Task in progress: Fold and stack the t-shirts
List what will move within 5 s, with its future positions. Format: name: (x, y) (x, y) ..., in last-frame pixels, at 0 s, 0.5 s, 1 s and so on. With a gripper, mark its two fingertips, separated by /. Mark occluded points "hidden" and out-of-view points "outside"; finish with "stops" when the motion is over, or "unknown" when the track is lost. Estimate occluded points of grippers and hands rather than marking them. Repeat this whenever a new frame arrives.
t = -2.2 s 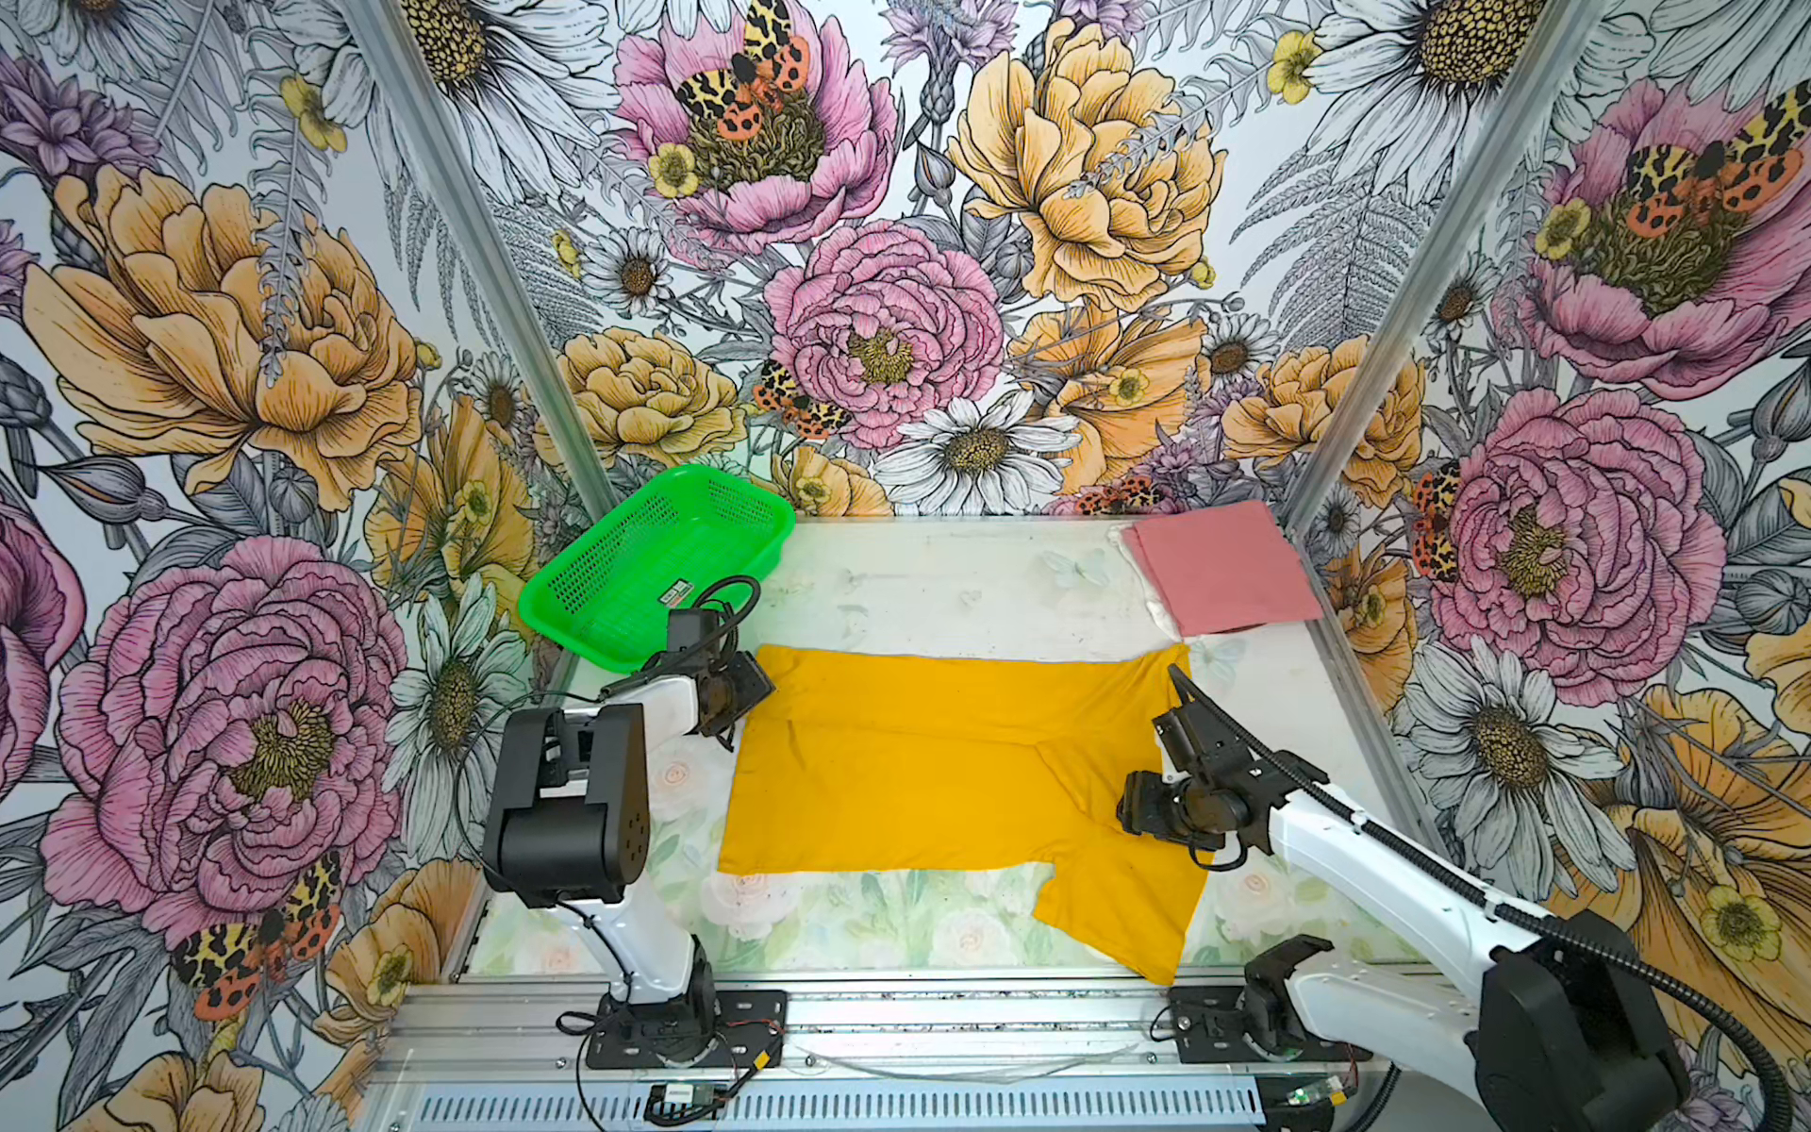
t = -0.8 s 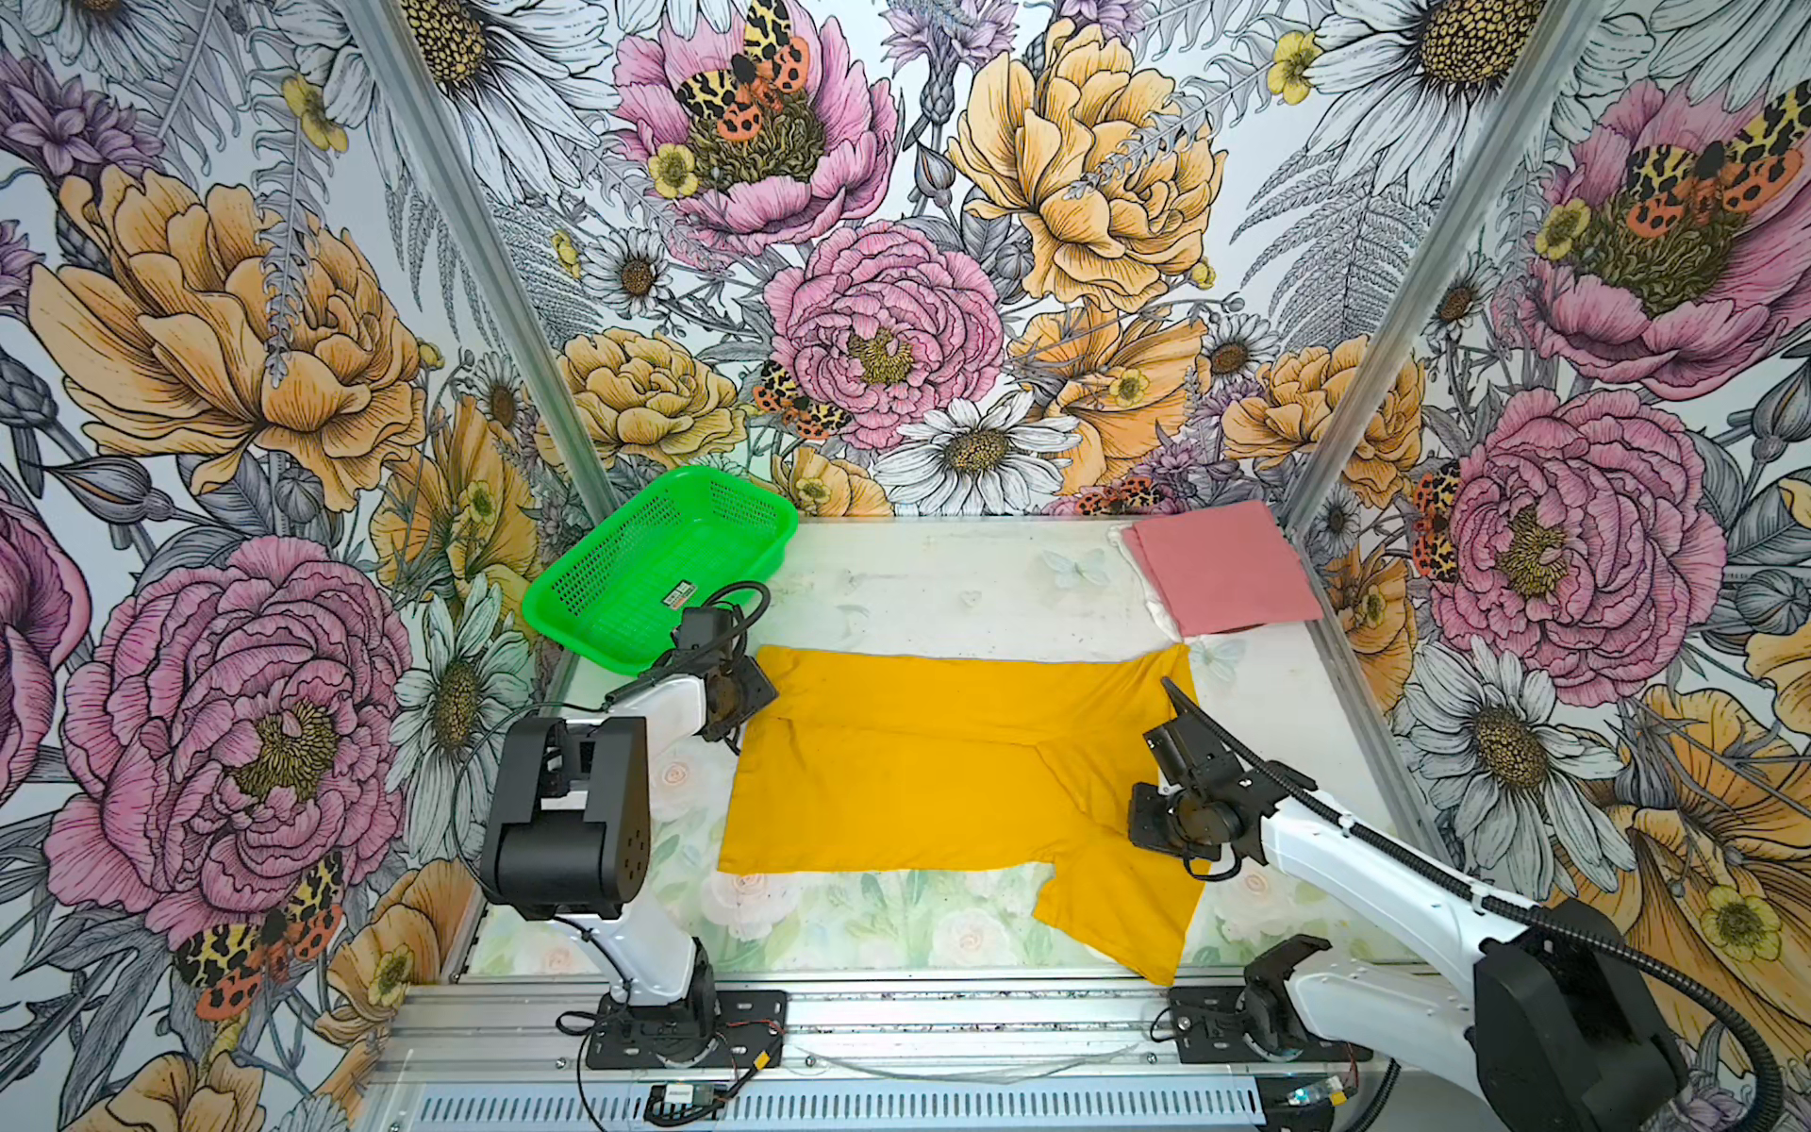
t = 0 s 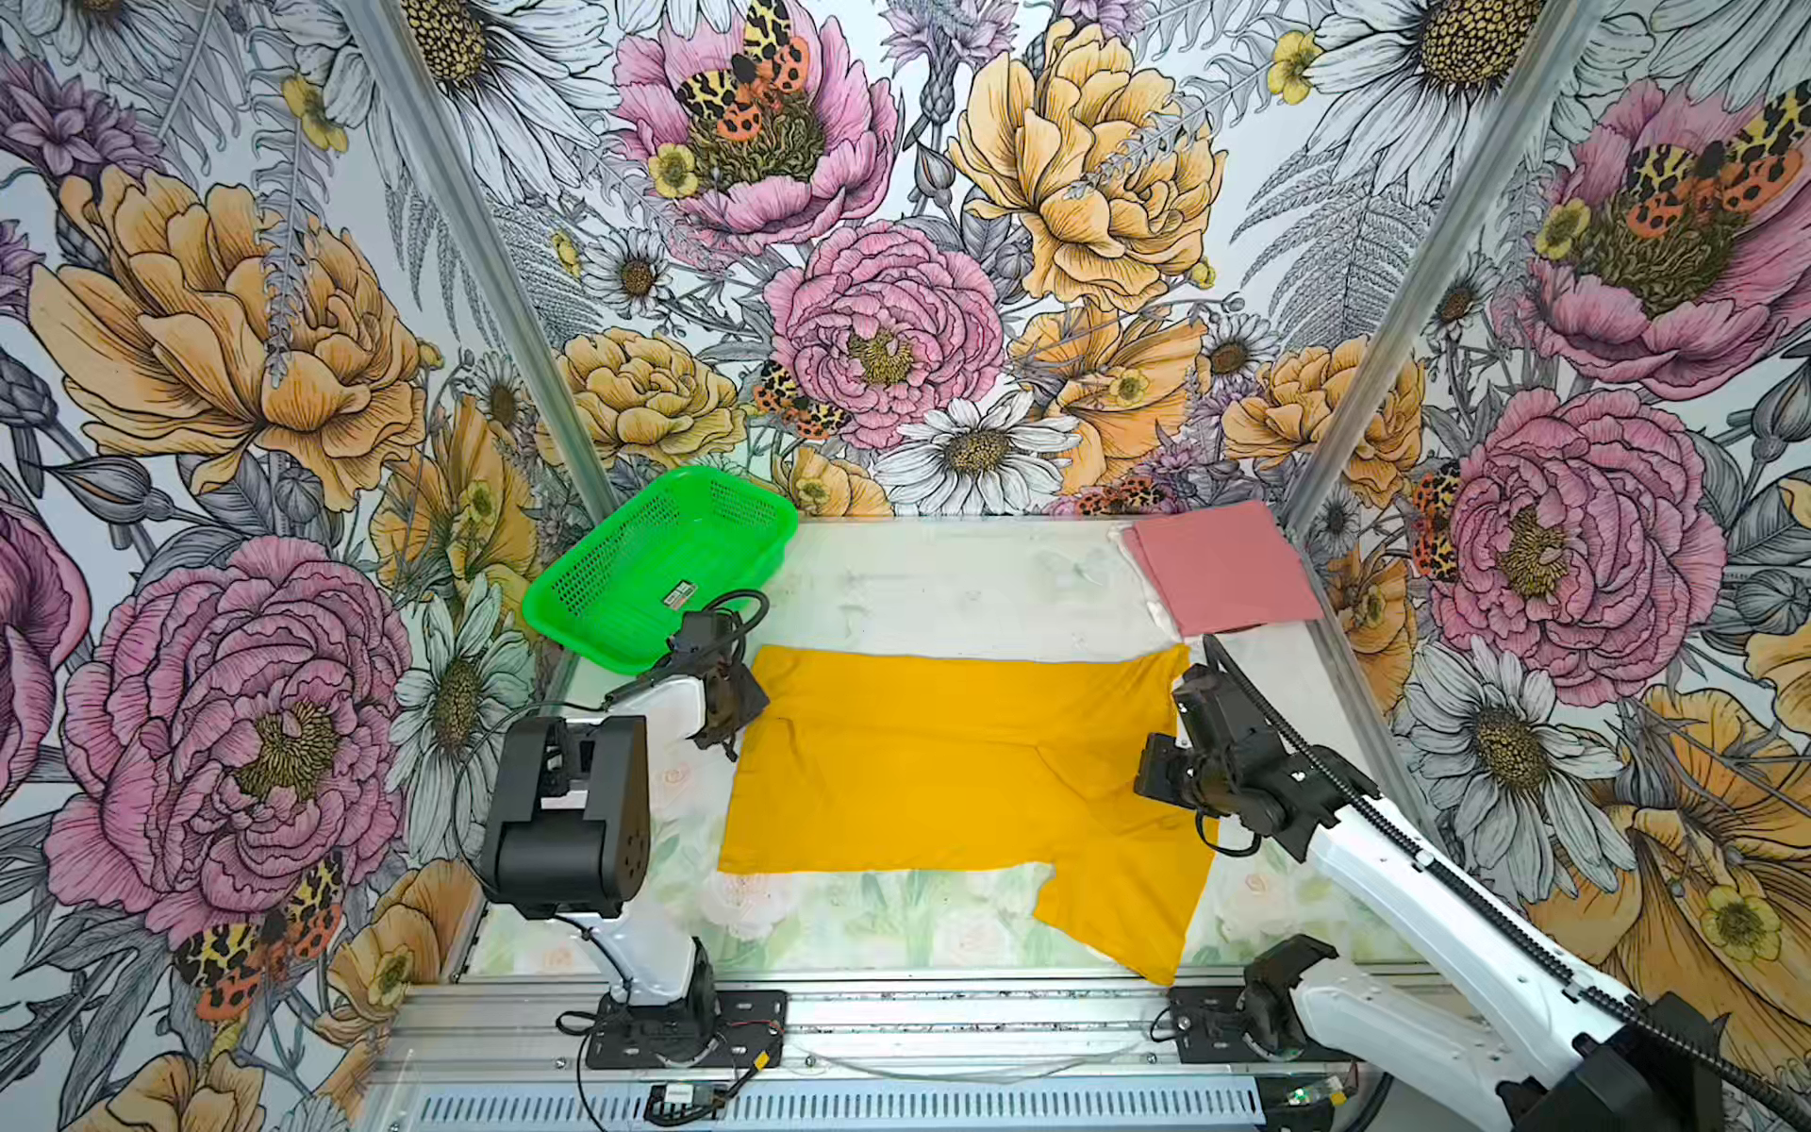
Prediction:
yellow t-shirt: (988, 778) (989, 778) (992, 770) (995, 751) (1000, 736) (1001, 735) (995, 756) (993, 768) stops
robot's left gripper: (733, 716)/(747, 707) (745, 704)/(747, 703) (736, 646)/(738, 645) (760, 567)/(761, 566) (763, 578)/(765, 577) (768, 587)/(770, 586) (770, 618)/(771, 617) (779, 672)/(781, 672) (765, 691)/(767, 691) (757, 694)/(759, 693) (732, 669)/(788, 636)
robot's right gripper: (1144, 766)/(1146, 766) (1154, 742)/(1155, 743) (1209, 655)/(1211, 655) (1185, 498)/(1187, 498) (1163, 448)/(1164, 448) (1152, 472)/(1154, 472) (1193, 560)/(1194, 561) (1207, 651)/(1208, 651) (1212, 729)/(1214, 730) (1216, 744)/(1218, 744) (1196, 693)/(1245, 717)

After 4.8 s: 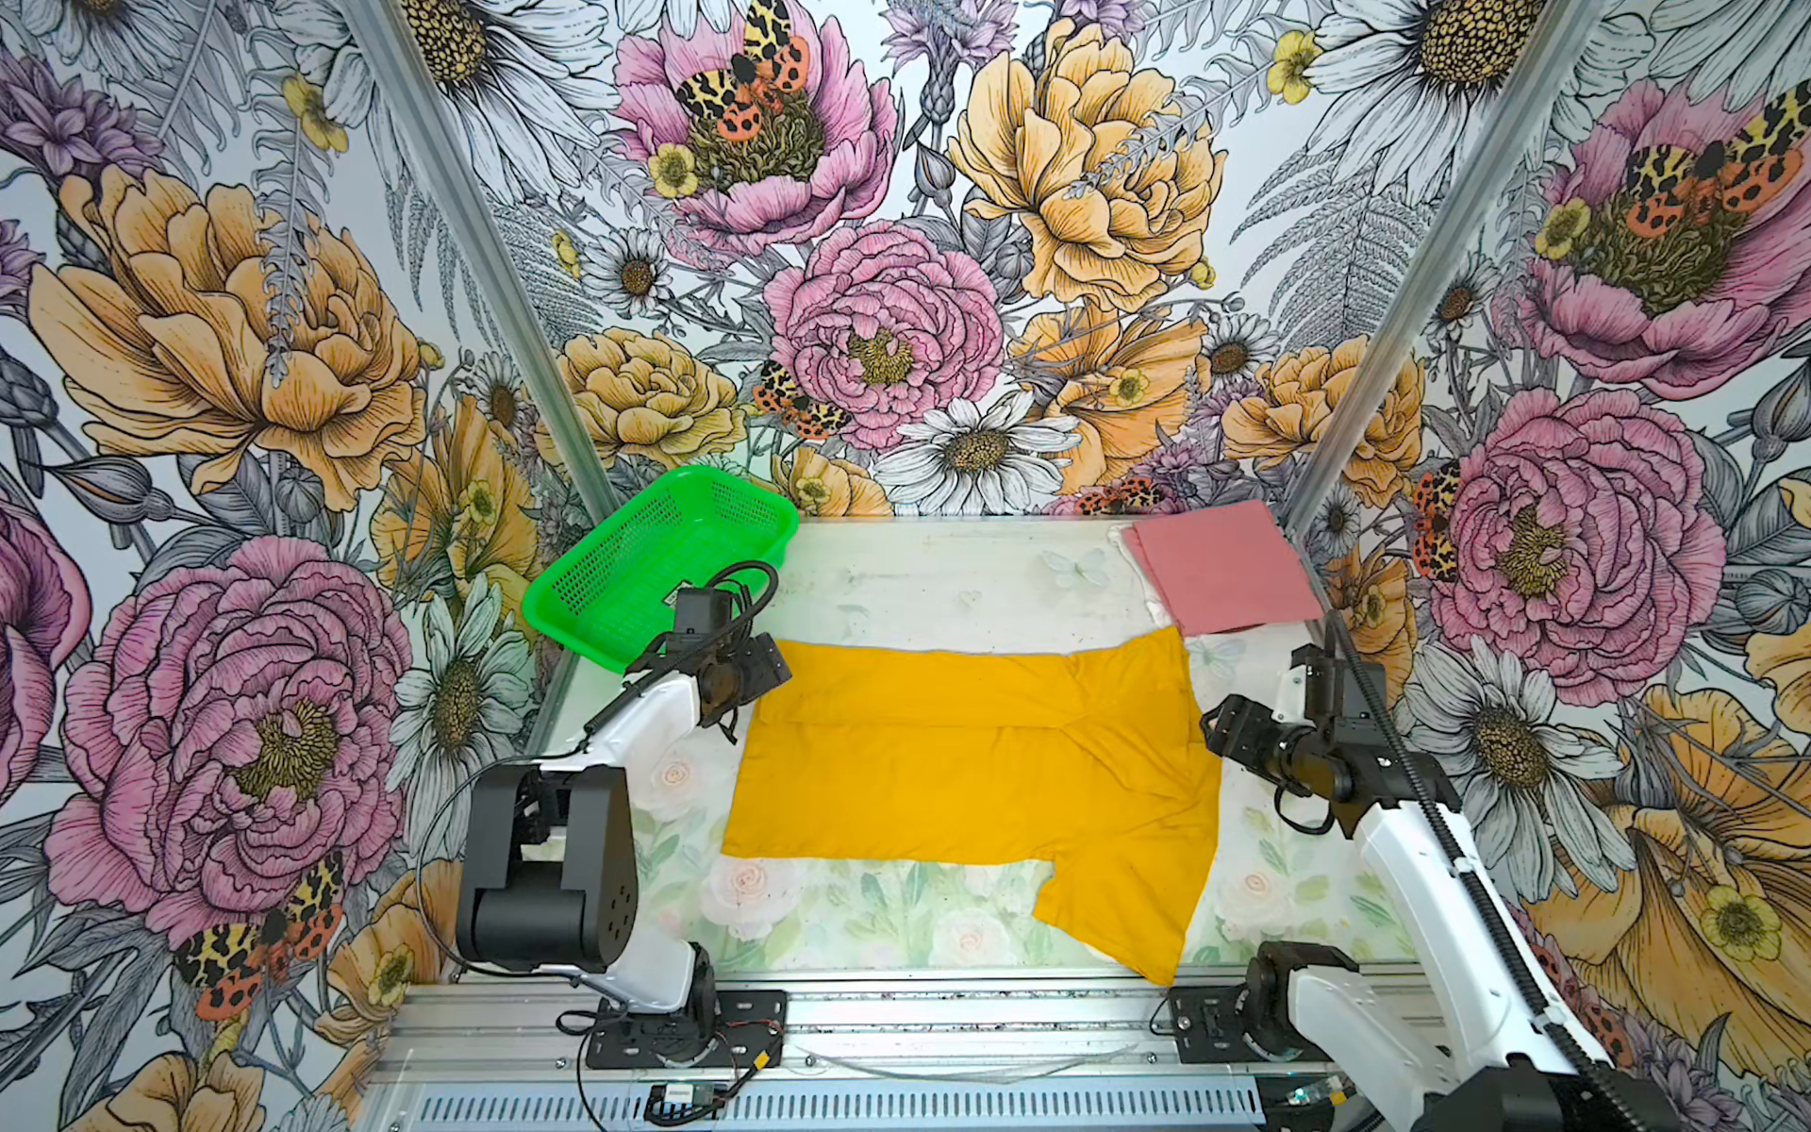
robot's left gripper: (729, 695)/(780, 664) (749, 710)/(808, 675) (725, 788)/(784, 742) (713, 798)/(772, 750) (714, 793)/(771, 744) (734, 813)/(768, 784) (719, 839)/(750, 812) (712, 860)/(733, 841) (716, 865)/(726, 856) (713, 864)/(737, 841) (715, 865)/(739, 840)
robot's right gripper: (1205, 721)/(1255, 747) (1169, 707)/(1218, 728) (1087, 843)/(1146, 850) (1152, 920)/(1206, 935) (1165, 941)/(1171, 944) (1145, 894)/(1146, 894) (1146, 849)/(1148, 850) (1142, 811)/(1144, 812) (1140, 791)/(1141, 791) (1148, 776)/(1150, 777) (1138, 763)/(1140, 764)

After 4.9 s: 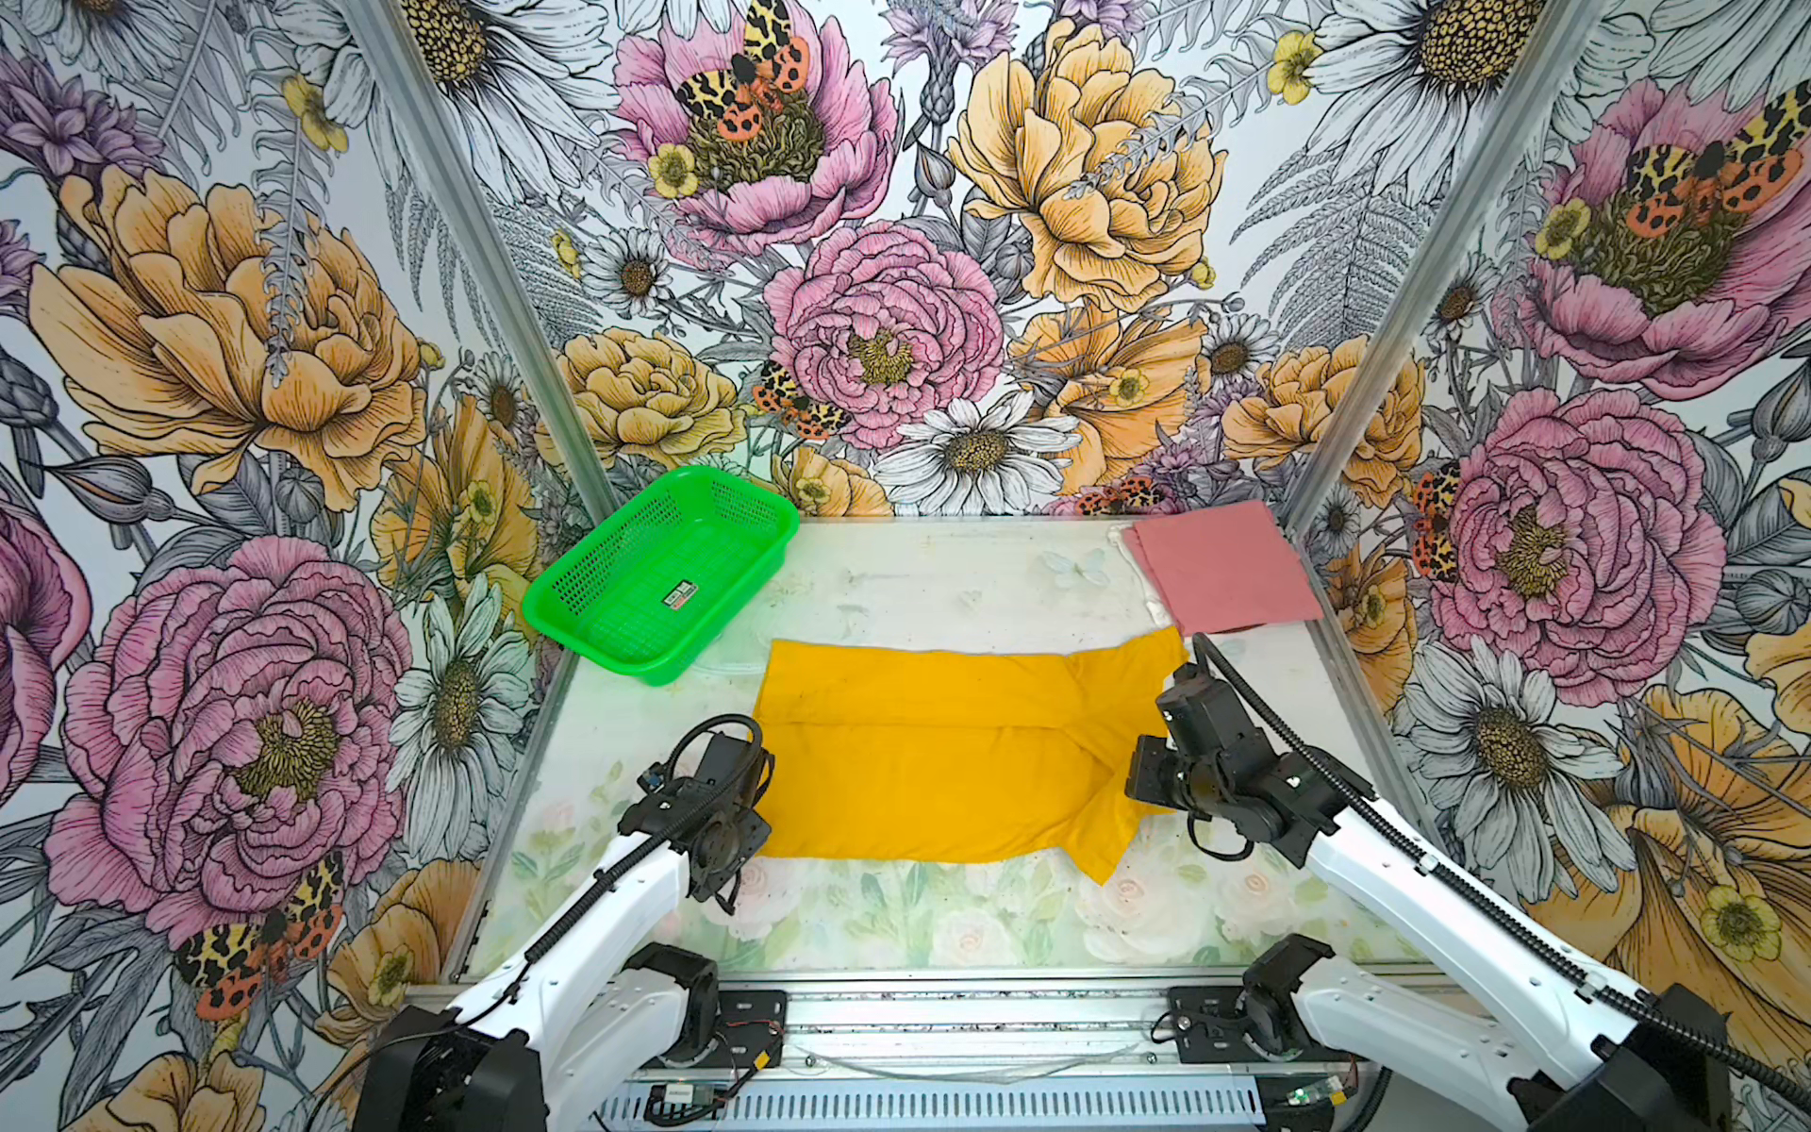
yellow t-shirt: (979, 753) (979, 751) (979, 750) (983, 734) (988, 718) stops
robot's left gripper: (715, 861)/(740, 836) (722, 865)/(738, 850) (728, 845)/(730, 843) (738, 762)/(740, 760) (773, 709)/(775, 708) (766, 684)/(768, 683) (765, 671)/(766, 671) (761, 666)/(776, 656) (765, 624)/(818, 589) (837, 656)/(892, 631) (803, 718)/(858, 686)
robot's right gripper: (1139, 764)/(1141, 765) (1137, 758)/(1139, 758) (1140, 754)/(1142, 754) (1153, 729)/(1155, 729) (1170, 709)/(1171, 710) (1175, 696)/(1176, 697) (1175, 682)/(1177, 683) (1165, 677)/(1166, 678) (1148, 637)/(1209, 670) (1119, 685)/(1180, 714) (1038, 676)/(1098, 696)

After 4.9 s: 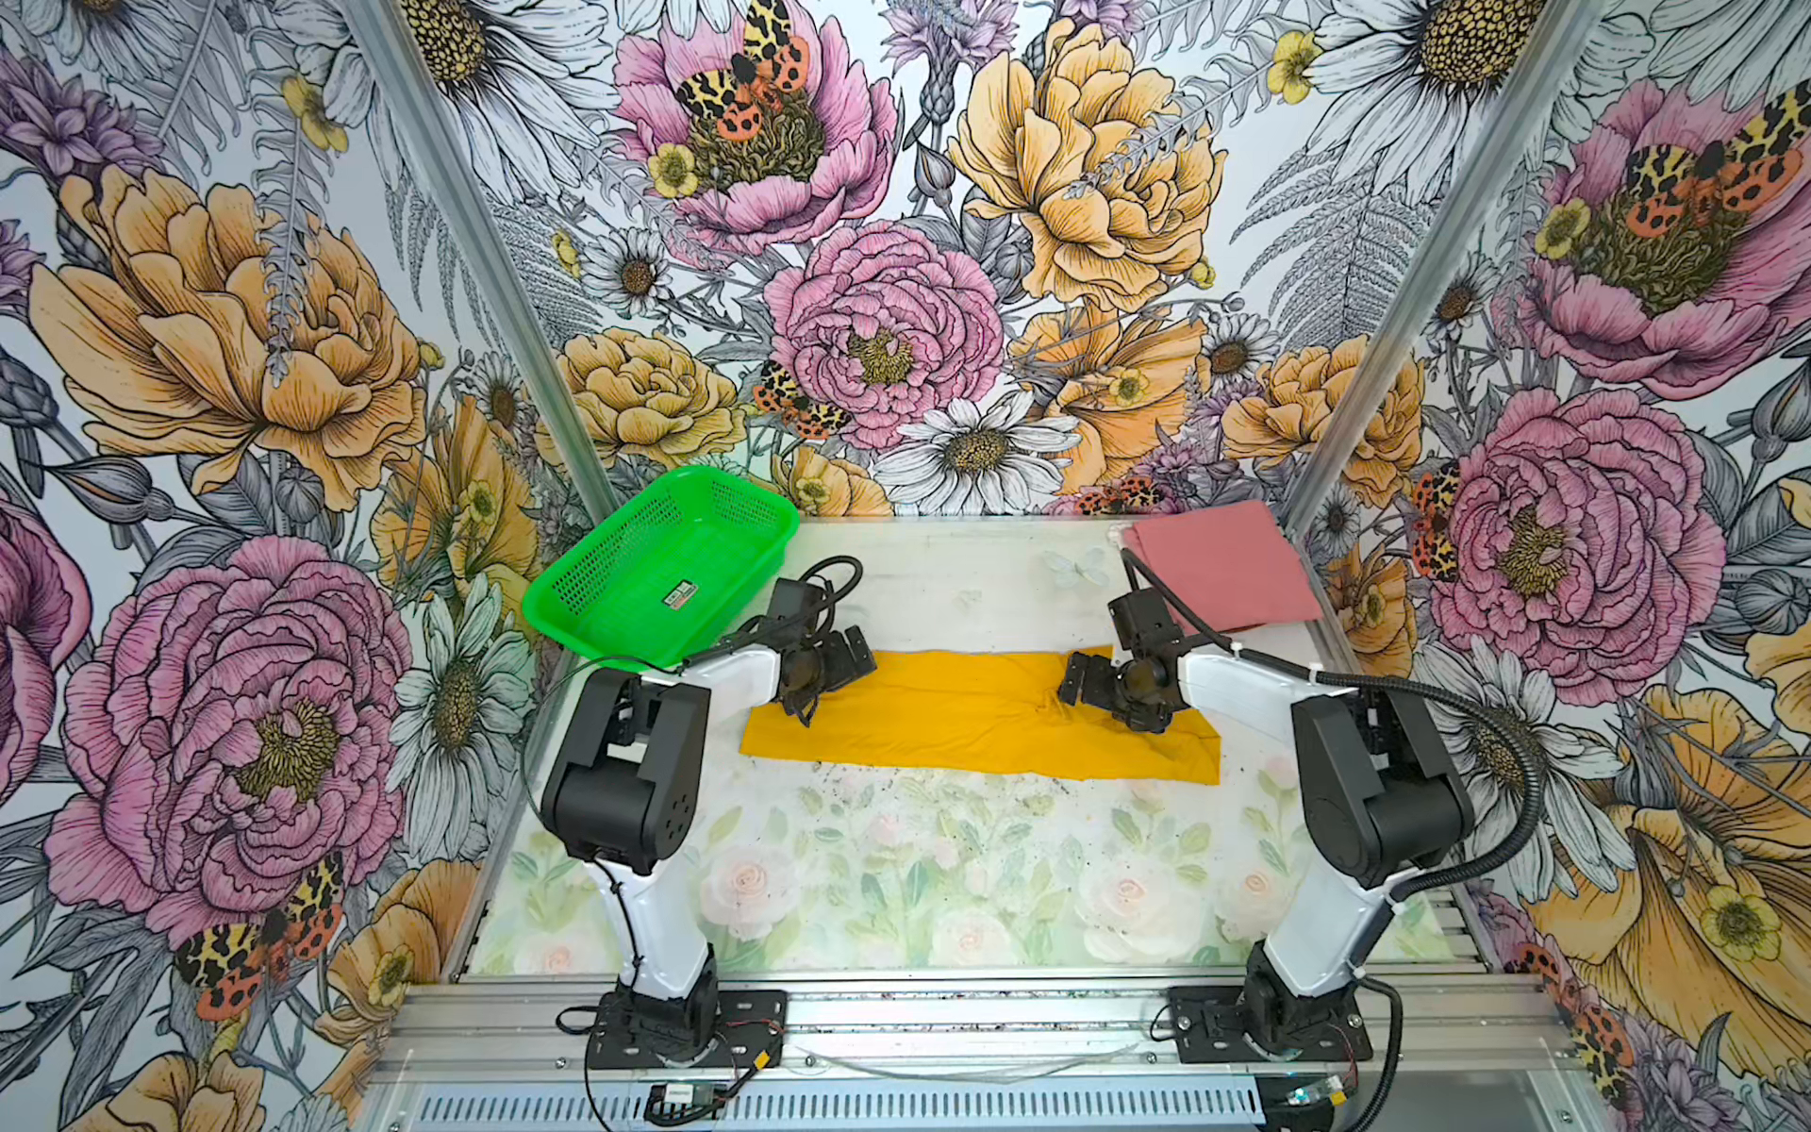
yellow t-shirt: (985, 710) (948, 713) (937, 722) (937, 722) (937, 722) (946, 731) (1013, 784) (1041, 795) stops
robot's left gripper: (816, 690)/(870, 660) (839, 792)/(900, 763) (813, 773)/(871, 735) (750, 761)/(806, 717) (704, 751)/(755, 701) (700, 741)/(750, 691) (847, 706)/(905, 680) (977, 634)/(1034, 620) (957, 590)/(1009, 570) (914, 584)/(966, 565) (940, 612)/(975, 602)
robot's right gripper: (1060, 693)/(1121, 714) (986, 616)/(1040, 637) (969, 605)/(1024, 613) (901, 757)/(962, 737) (830, 848)/(889, 810) (871, 893)/(925, 843) (1014, 911)/(1080, 883) (1052, 877)/(1125, 867) (1064, 824)/(1138, 824) (1071, 820)/(1148, 822) (1086, 800)/(1163, 809)

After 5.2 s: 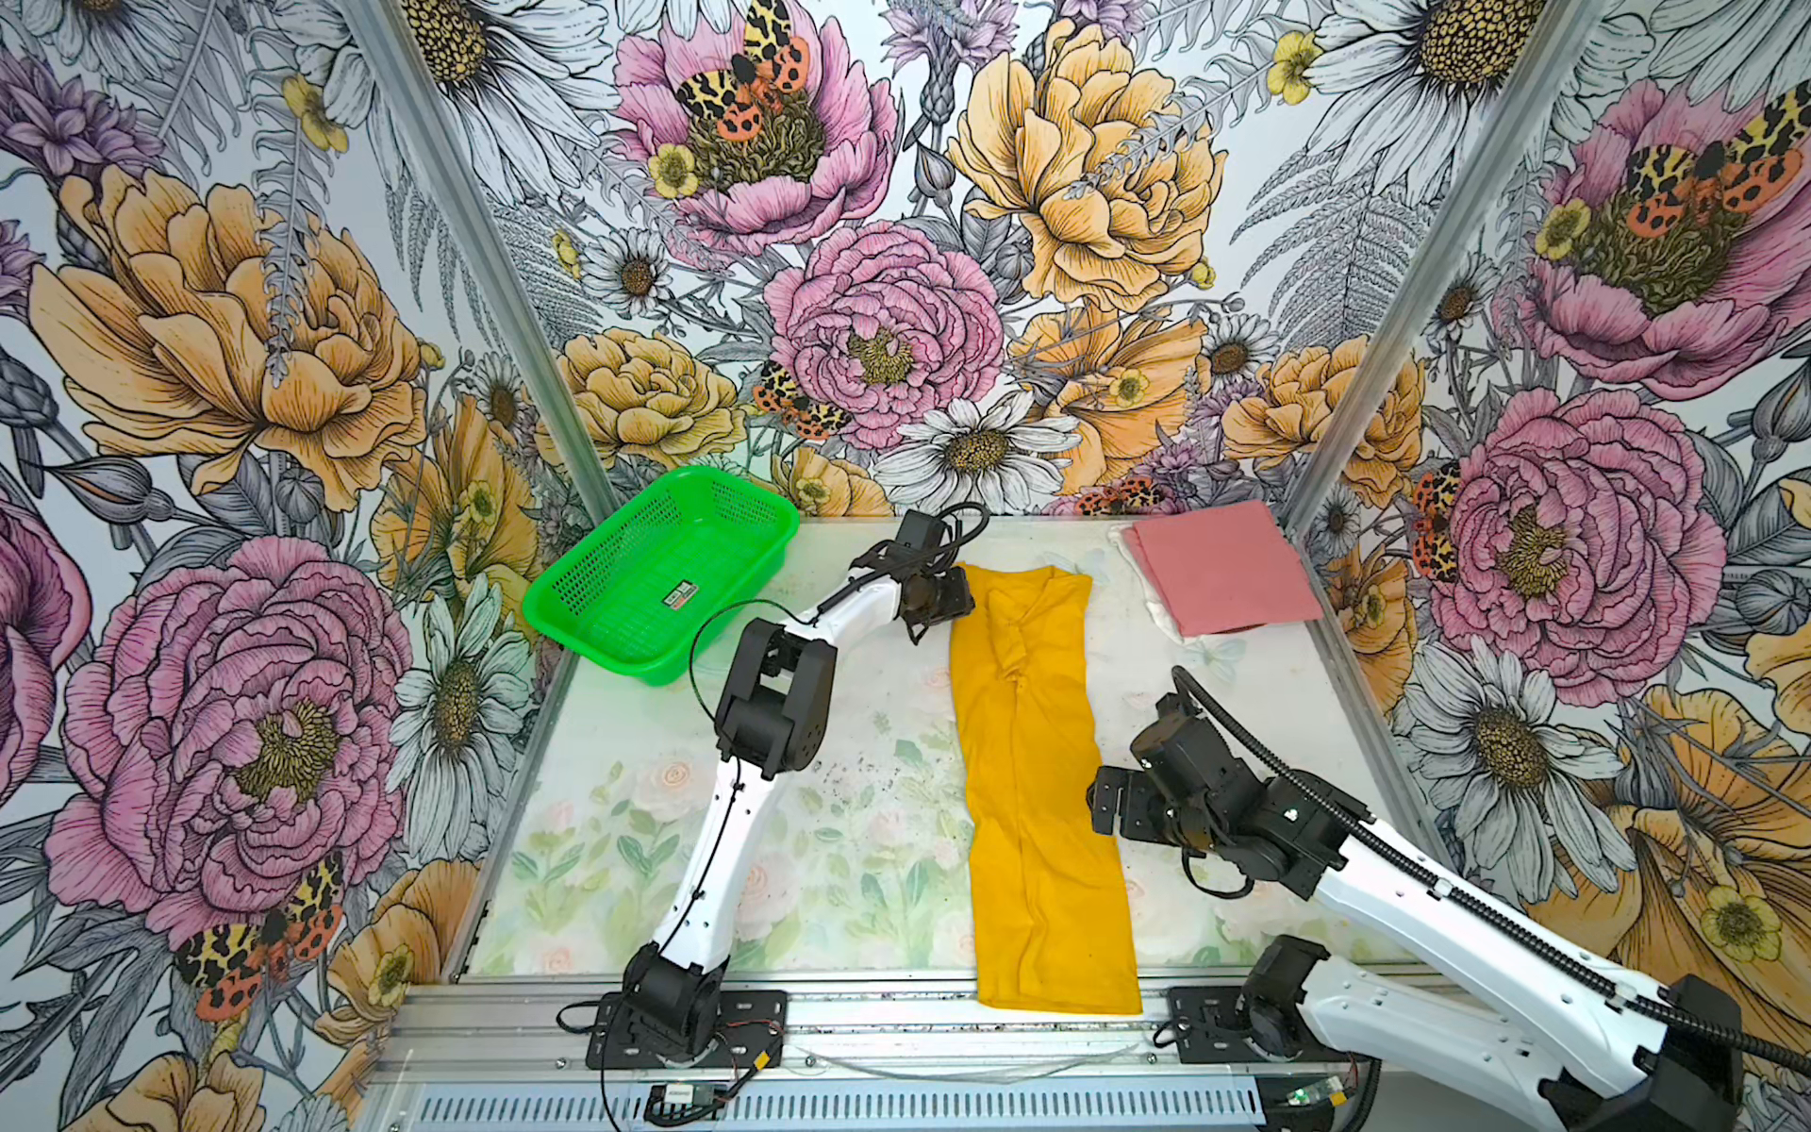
yellow t-shirt: (1041, 795) (1017, 756) (993, 716) (993, 716) (993, 716) (993, 716) (984, 721) (975, 731) (971, 724) (971, 693) (969, 671)
robot's left gripper: (956, 607)/(973, 602) (929, 561)/(930, 560) (867, 582)/(910, 554) (906, 784)/(962, 774) (941, 879)/(973, 878) (951, 907)/(960, 907) (928, 912)/(930, 912) (912, 927)/(914, 927) (904, 943)/(906, 943) (913, 770)/(915, 769) (925, 684)/(927, 683)
robot's right gripper: (1090, 794)/(1167, 806) (1083, 801)/(1158, 812) (1058, 819)/(1130, 826) (1068, 853)/(1124, 860) (1077, 875)/(1114, 880) (1080, 898)/(1107, 900) (1083, 905)/(1084, 905) (1036, 922)/(1058, 919) (1028, 931)/(1030, 931) (1046, 782)/(1048, 783) (1028, 702)/(1030, 703)

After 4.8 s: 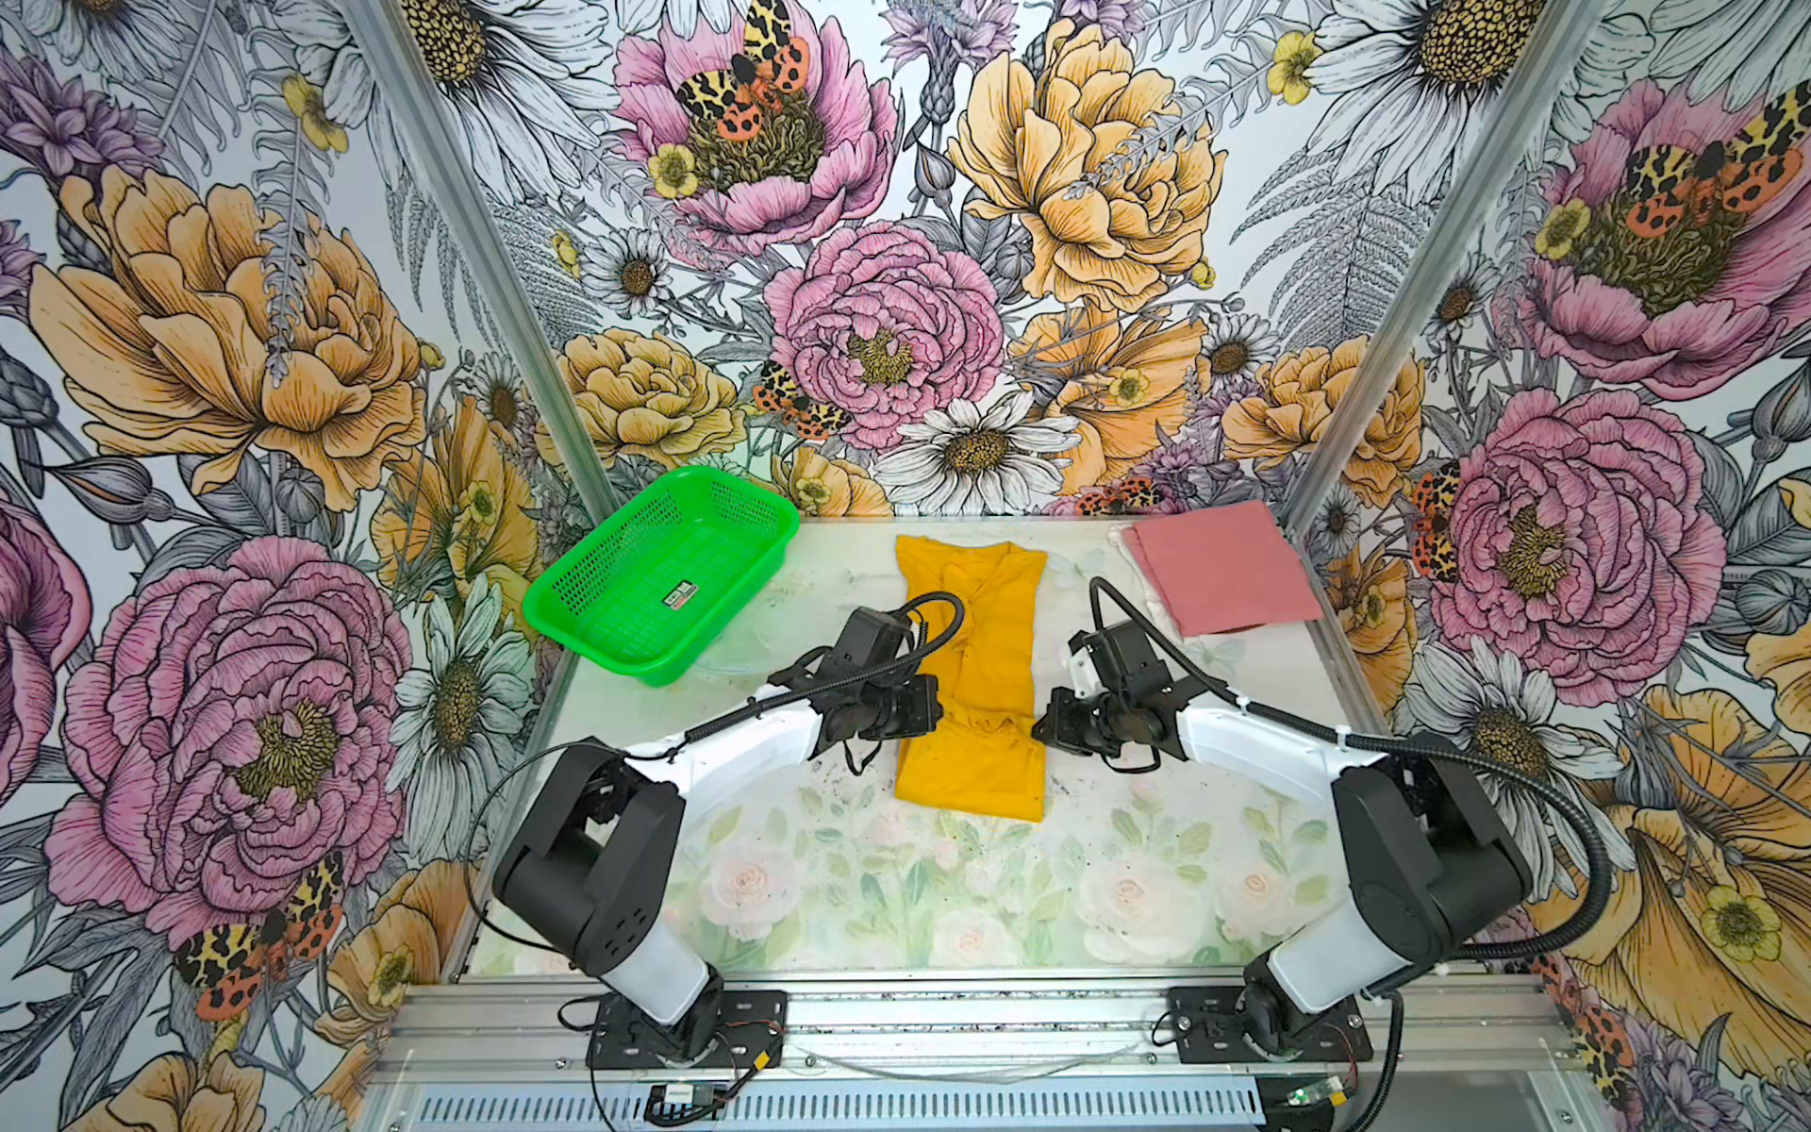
yellow t-shirt: (971, 679) (968, 659) (968, 657) (968, 657) (968, 657) (968, 657) (968, 657) (968, 657) (968, 657) (973, 698) (978, 783)
robot's left gripper: (938, 712)/(940, 712) (923, 673)/(925, 672) (925, 654)/(926, 654) (879, 643)/(929, 623) (855, 676)/(906, 656) (879, 705)/(932, 689) (889, 757)/(921, 749) (892, 769)/(913, 764) (903, 769)/(905, 768) (918, 797)/(920, 797) (893, 865)/(895, 865)
robot's right gripper: (1035, 732)/(1037, 733) (1022, 680)/(1023, 680) (1025, 662)/(1027, 663) (1003, 642)/(1039, 654) (949, 671)/(986, 679) (961, 615)/(996, 627) (998, 697)/(1049, 704) (1027, 754)/(1049, 756) (1024, 773)/(1028, 773) (1024, 822)/(1025, 821) (1021, 915)/(1022, 914)

